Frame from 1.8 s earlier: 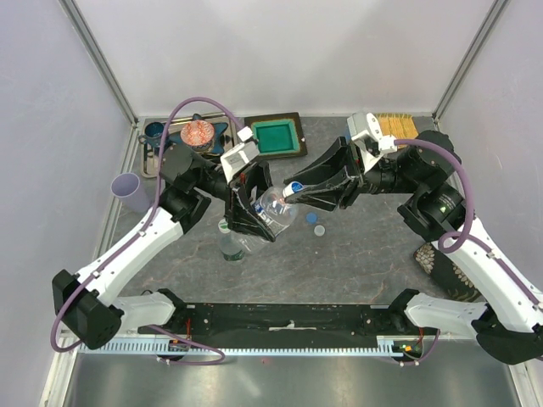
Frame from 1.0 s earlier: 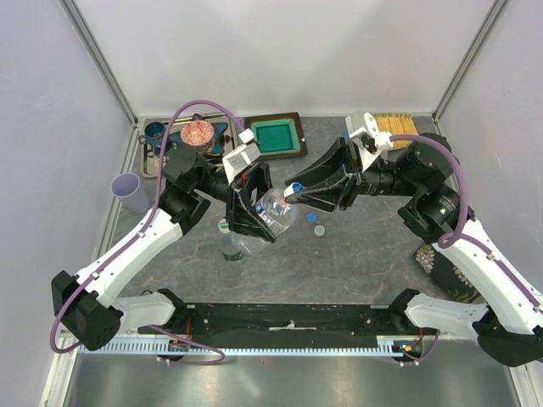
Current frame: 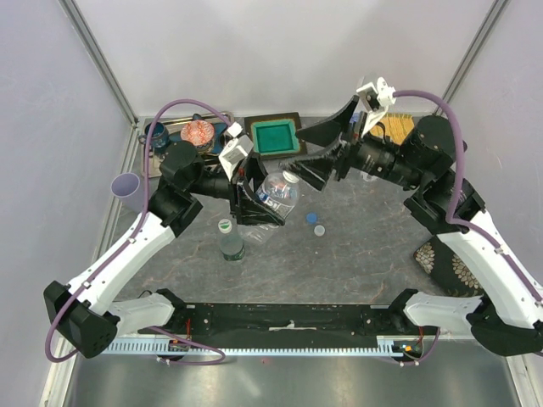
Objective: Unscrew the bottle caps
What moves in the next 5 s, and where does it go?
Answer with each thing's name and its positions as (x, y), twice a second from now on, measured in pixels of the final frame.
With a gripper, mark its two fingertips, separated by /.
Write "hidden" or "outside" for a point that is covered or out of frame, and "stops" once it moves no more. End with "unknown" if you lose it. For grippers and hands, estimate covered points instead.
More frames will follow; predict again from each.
clear bottle with blue and white label: (271, 206) (288, 189) (286, 176) (284, 176) (285, 176) (284, 177) (279, 189) (273, 200) (270, 212) stops
white cap with blue top: (291, 175) (306, 161) (302, 148) (298, 148) (299, 147) (299, 148) (296, 158) (293, 167) (292, 180) (291, 187) (292, 182)
robot's left gripper: (291, 202)/(285, 220) (301, 182)/(310, 201) (286, 166)/(303, 181) (284, 165)/(301, 180) (284, 165)/(301, 180) (284, 166)/(301, 181) (284, 166)/(300, 181) (282, 174)/(295, 192) (290, 217)/(278, 235) (291, 220)/(275, 237) (291, 208)/(280, 226)
robot's right gripper: (282, 160)/(296, 132) (288, 128)/(314, 122) (290, 130)/(316, 128) (286, 138)/(308, 137) (289, 137)/(309, 136) (293, 136)/(306, 136) (294, 139)/(301, 138) (282, 150)/(288, 145) (285, 194)/(283, 181) (286, 202)/(282, 190) (284, 183)/(284, 172)

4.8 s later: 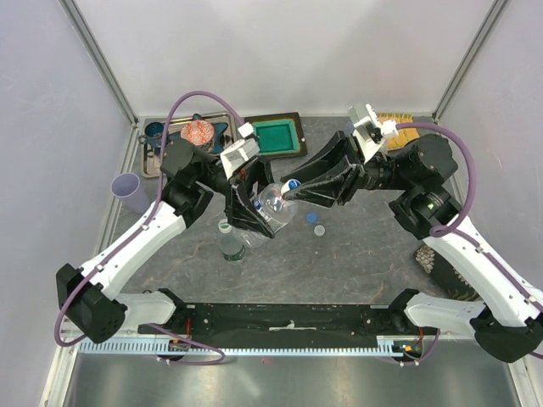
clear bottle with blue and white label: (267, 214) (269, 205) (272, 197) (272, 195) (268, 193) (265, 194) (267, 198) (270, 200) (301, 171) hidden hidden
white cap with blue top: (291, 187) (295, 173) (297, 161) (316, 235) (348, 259) (356, 260) stops
robot's left gripper: (290, 215)/(276, 232) (292, 200)/(285, 218) (291, 193)/(289, 210) (290, 191)/(289, 208) (283, 187)/(287, 202) (274, 190)/(282, 203) (280, 195)/(287, 208) (282, 189)/(289, 203) (266, 154)/(288, 171) (233, 167)/(260, 180) (230, 179)/(256, 193)
robot's right gripper: (284, 194)/(281, 182) (284, 176)/(287, 162) (279, 173)/(287, 151) (275, 163)/(287, 142) (302, 134)/(326, 128) (308, 159)/(335, 156) (275, 164)/(293, 157) (277, 165)/(283, 163) (310, 133)/(321, 132) (337, 143)/(348, 144) (340, 141)/(350, 143)

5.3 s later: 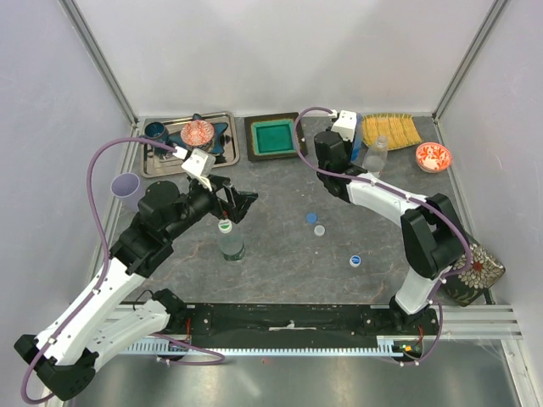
clear bottle with green label: (231, 242) (231, 242) (231, 242) (231, 242) (231, 242) (231, 242) (231, 242) (229, 247) (254, 214) (283, 188) (271, 188)
white cap with green logo: (225, 226) (225, 226) (225, 226) (225, 226) (225, 226) (225, 226) hidden hidden hidden hidden (299, 145)
robot's left gripper: (230, 179)/(256, 193) (232, 179)/(257, 193) (232, 180)/(258, 193) (233, 180)/(258, 193) (227, 175)/(254, 187) (158, 167)/(193, 161) (148, 179)/(183, 171) (151, 184)/(186, 176) (162, 175)/(197, 169) (237, 142)/(259, 156) (273, 171)/(274, 194)
robot's right gripper: (338, 143)/(347, 145) (334, 147)/(352, 150) (331, 143)/(352, 147) (331, 144)/(350, 147) (321, 118)/(349, 123) (240, 200)/(262, 184) (219, 234)/(240, 213) (218, 231)/(234, 217) (246, 203)/(255, 197) (297, 156)/(306, 155) (287, 151)/(294, 148)

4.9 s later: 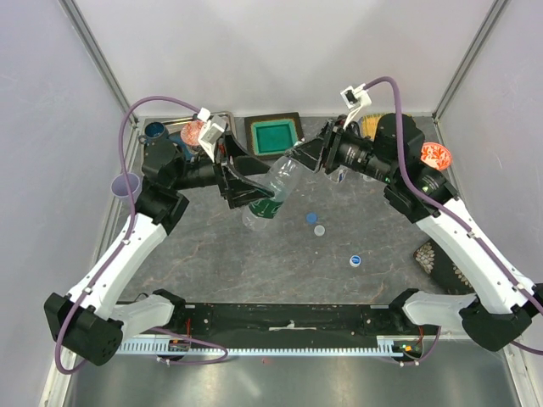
clear bottle with green label: (272, 189) (265, 184) (264, 181) (263, 176) (262, 166) (262, 167) (263, 174) (261, 203) (260, 220) (262, 216) (264, 209)
white cap with green logo: (300, 146) (294, 141) (288, 137) (282, 133) (275, 128) (274, 129) (279, 135) (289, 166) (293, 188) (295, 180) (294, 169)
robot's left gripper: (272, 170)/(274, 192) (277, 180)/(277, 202) (279, 191)/(280, 205) (270, 175)/(281, 189) (258, 167)/(274, 178) (258, 168)/(274, 179) (264, 177)/(277, 191) (281, 210)/(274, 227) (276, 228)/(265, 242) (278, 221)/(271, 235) (280, 211)/(277, 224)
robot's right gripper: (288, 151)/(295, 149) (282, 147)/(288, 143) (278, 150)/(286, 145) (280, 135)/(301, 132) (270, 126)/(289, 126) (272, 126)/(281, 126) (276, 136)/(283, 133) (288, 176)/(289, 165) (289, 203)/(286, 189) (286, 193)/(284, 176) (279, 189)/(283, 157)

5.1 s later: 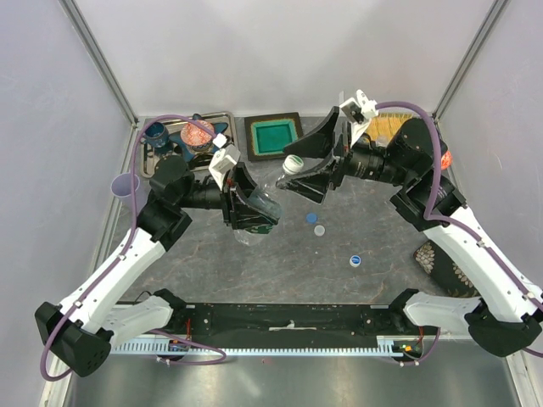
clear bottle with green label: (264, 206) (263, 188) (261, 174) (259, 166) (259, 168) (260, 167) (262, 188) (264, 209) (260, 222) (261, 217) (259, 222)
white cap with green logo: (293, 165) (285, 144) (275, 132) (271, 129) (271, 131) (271, 131) (278, 148) (285, 165) (288, 190) (288, 184) (288, 193)
robot's left gripper: (279, 206)/(278, 219) (275, 188)/(279, 200) (262, 175)/(273, 185) (255, 174)/(269, 182) (255, 174)/(269, 182) (256, 174)/(269, 182) (259, 177)/(272, 186) (281, 209)/(277, 223) (278, 228)/(267, 240) stops
robot's right gripper: (278, 180)/(284, 149) (274, 142)/(293, 126) (281, 125)/(304, 117) (263, 127)/(287, 125) (263, 133)/(283, 132) (267, 129)/(278, 128) (267, 133)/(275, 131) (279, 170)/(279, 156) (285, 202)/(280, 187) (285, 191)/(282, 177) (285, 200)/(278, 186)

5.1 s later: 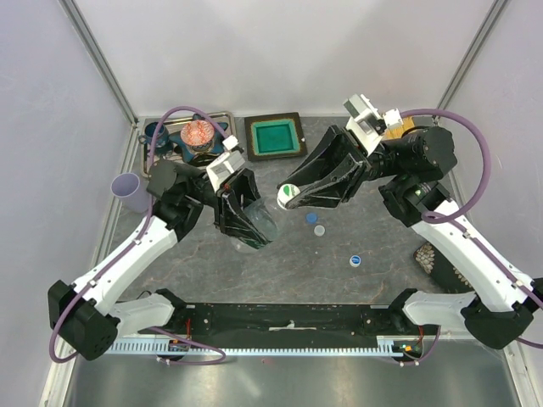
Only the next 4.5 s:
clear bottle with green label: (258, 223) (238, 216) (222, 210) (220, 207) (220, 208) (227, 207) (243, 204) (250, 205) (265, 184) (279, 163)
white cap with green logo: (288, 196) hidden hidden hidden hidden (282, 231) stops
robot's left gripper: (277, 226)/(268, 238) (278, 217)/(275, 228) (231, 207)/(239, 220) (229, 206)/(238, 219) (229, 207)/(239, 220) (229, 207)/(240, 220) (252, 203)/(260, 215) (259, 202)/(266, 216) (257, 201)/(267, 218) (218, 189)/(243, 203)
robot's right gripper: (286, 203)/(279, 188) (307, 120)/(316, 113) (291, 214)/(299, 211) (280, 228)/(288, 226) (277, 229)/(287, 226) (270, 199)/(292, 194) (280, 142)/(303, 130) (255, 175)/(271, 161) (259, 171)/(264, 166) (285, 142)/(295, 139)

